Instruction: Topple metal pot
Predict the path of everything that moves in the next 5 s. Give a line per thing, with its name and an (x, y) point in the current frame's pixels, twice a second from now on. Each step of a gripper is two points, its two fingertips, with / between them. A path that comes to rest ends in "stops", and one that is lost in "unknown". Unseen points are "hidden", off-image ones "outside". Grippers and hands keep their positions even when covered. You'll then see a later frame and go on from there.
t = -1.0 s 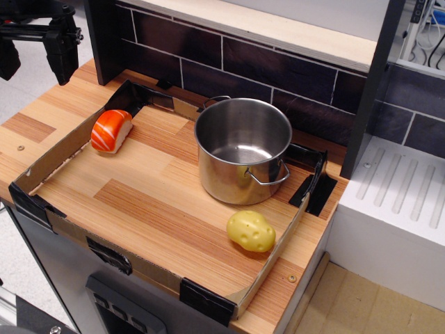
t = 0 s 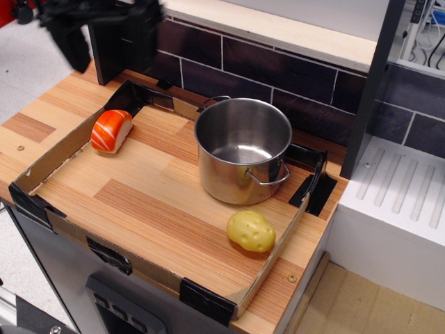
metal pot: (243, 150) (243, 150) (243, 150) (243, 150) (243, 150) (236, 151) (227, 145) (213, 138) (200, 138) (190, 146) (177, 146)
black robot gripper: (81, 71)/(145, 69) (188, 76)/(258, 72) (238, 104)/(303, 103) (255, 126)/(314, 130) (263, 136)/(311, 138) (273, 146)/(289, 149) (259, 133)/(271, 137) (228, 115)/(241, 117) (197, 110)/(211, 109) (181, 122)/(197, 120) (141, 129)/(173, 123)

